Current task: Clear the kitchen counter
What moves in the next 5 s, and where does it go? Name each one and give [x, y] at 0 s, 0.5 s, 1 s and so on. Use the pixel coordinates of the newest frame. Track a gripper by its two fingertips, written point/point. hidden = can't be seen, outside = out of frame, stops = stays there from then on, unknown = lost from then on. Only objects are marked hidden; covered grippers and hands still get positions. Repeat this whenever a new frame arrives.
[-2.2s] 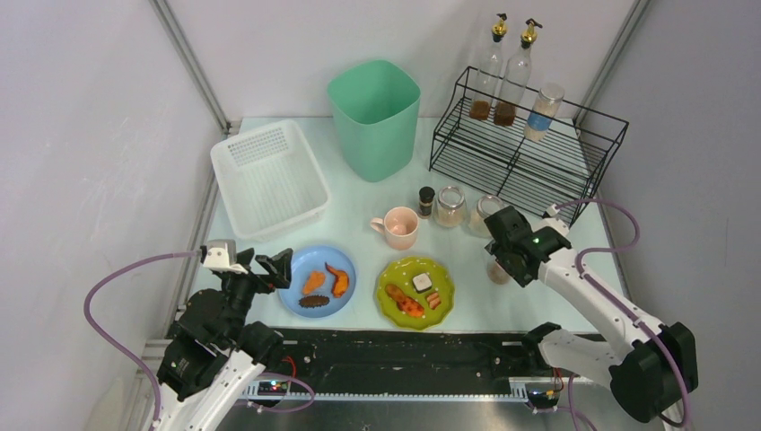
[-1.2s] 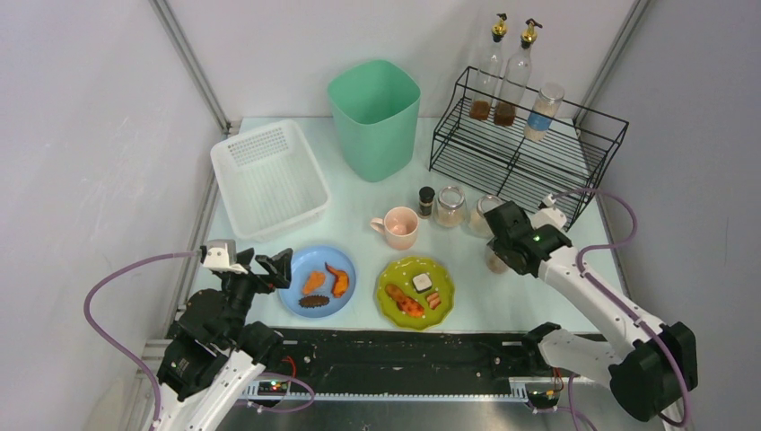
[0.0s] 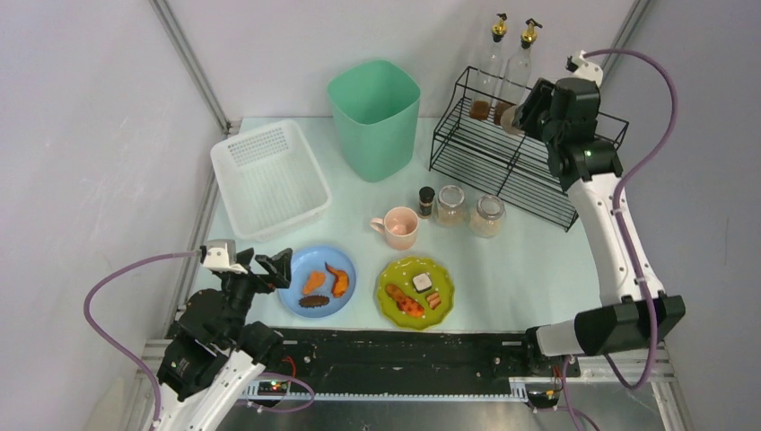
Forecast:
pink-lidded spice shaker: [517, 114] [491, 106] [472, 104] [464, 112] [461, 113] [454, 118] stops
robot's right gripper: [520, 111]/[538, 119] [488, 103]/[504, 107] [466, 100]/[482, 101] [461, 107]/[477, 108] [460, 106]/[476, 106] [449, 109]/[465, 109] [445, 109]/[465, 109] [440, 113]/[469, 112] [450, 130]/[485, 127] [428, 173]/[457, 167] [410, 186]/[435, 181]

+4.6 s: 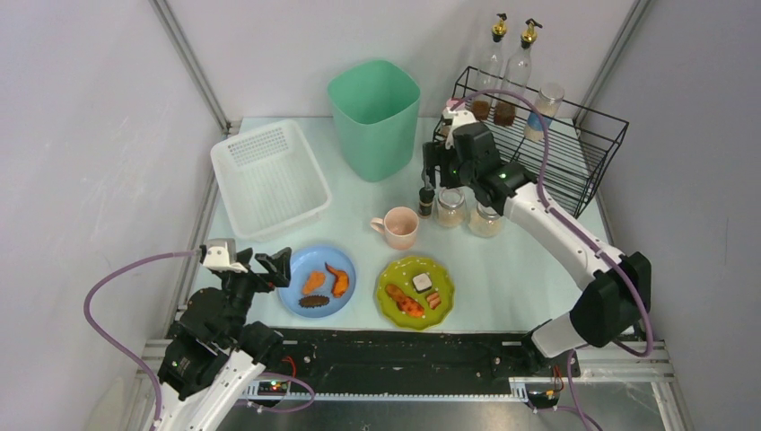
black-capped pepper shaker: [426, 202] [426, 202] [426, 202] [426, 202] [425, 199] [423, 193] [443, 150] [463, 123] [474, 121] [476, 125] [473, 128]
robot's right gripper: [424, 176]/[452, 170] [410, 187]/[434, 182] [409, 190]/[432, 185] [411, 192]/[432, 188] [416, 194]/[430, 191] [417, 186]/[430, 183] [427, 133]/[442, 131] [466, 103]/[482, 103] [469, 110]/[484, 112] stops

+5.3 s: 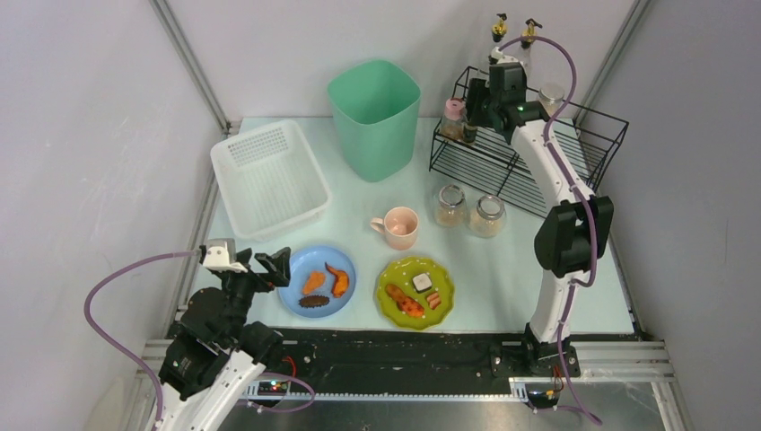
glass jar of grains: [449, 206] [449, 206] [449, 206] [449, 206] [449, 206] [449, 206] [449, 206] [449, 206] [447, 208] [450, 199] [473, 177]
robot's right gripper: [465, 115]/[485, 118] [464, 114]/[489, 118] [471, 128]/[498, 131] [444, 176]/[478, 175] [435, 188]/[468, 187] [435, 195]/[466, 195] [437, 195]/[463, 194] [437, 196]/[463, 195] [437, 198]/[461, 197] [439, 196]/[463, 195] [463, 164]/[490, 164]

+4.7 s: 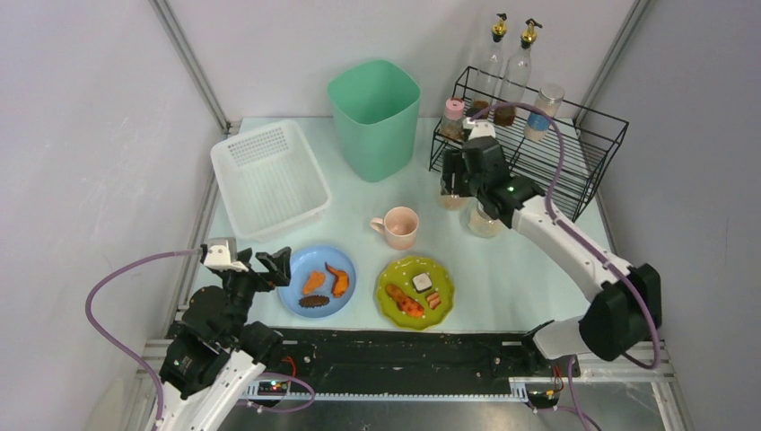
glass jar of grains: [454, 191] [491, 163] [504, 146] [507, 138] [506, 136] stops
robot's right gripper: [445, 180]/[471, 179] [487, 149]/[515, 152] [503, 124]/[531, 130] [501, 123]/[527, 129] [500, 121]/[525, 127] [498, 119]/[525, 126] [499, 111]/[532, 119] [502, 143]/[539, 152] [488, 190]/[523, 198] [477, 204]/[510, 212] [476, 206]/[508, 215]

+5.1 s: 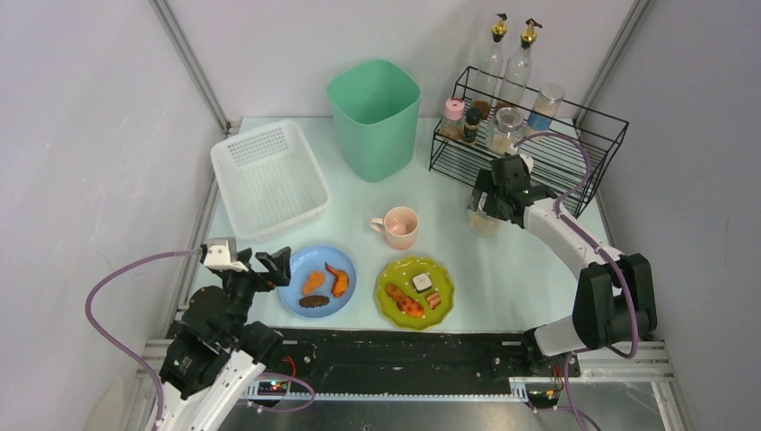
wide glass jar of grains: [486, 215] [486, 215] [487, 217] [503, 188] [527, 154] [544, 148] stops
robot's right gripper: [476, 206]/[508, 215] [476, 204]/[506, 213] [479, 205]/[502, 211] [490, 179]/[515, 185] [529, 135]/[557, 144] [542, 131]/[568, 142] [545, 137]/[568, 148] [544, 136]/[567, 148] [541, 127]/[574, 143] [501, 132]/[540, 140] [423, 190]/[461, 180]

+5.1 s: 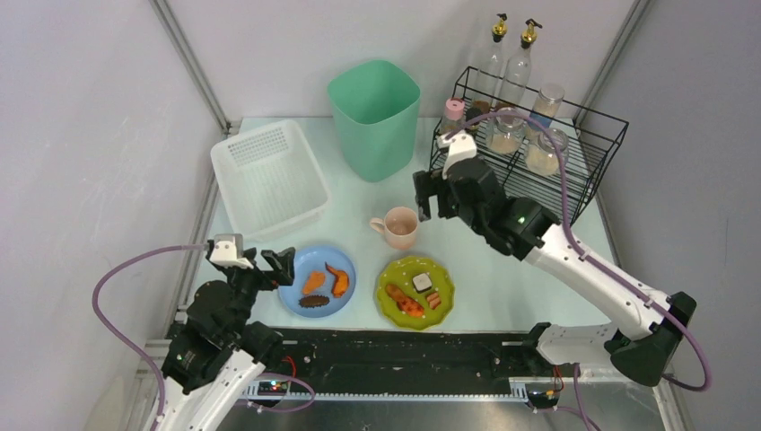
pink mug: [400, 227] [400, 227] [400, 227] [400, 227] [400, 227] [400, 227] [403, 231] [397, 228] [365, 200] [313, 177] [287, 180]
robot's left gripper: [256, 248]/[292, 247] [294, 238]/[328, 239] [331, 231]/[362, 228] [364, 223]/[391, 219] [376, 230]/[397, 225] [382, 233]/[395, 229] [390, 229]/[393, 228] [387, 229]/[387, 229] [354, 193]/[354, 193] [291, 182]/[291, 182] [267, 188]/[267, 188]
robot's right gripper: [420, 196]/[457, 185] [420, 238]/[454, 232] [435, 251]/[467, 249] [445, 256]/[477, 255] [453, 260]/[485, 260] [457, 264]/[489, 264] [457, 264]/[489, 265] [456, 266]/[488, 267] stops

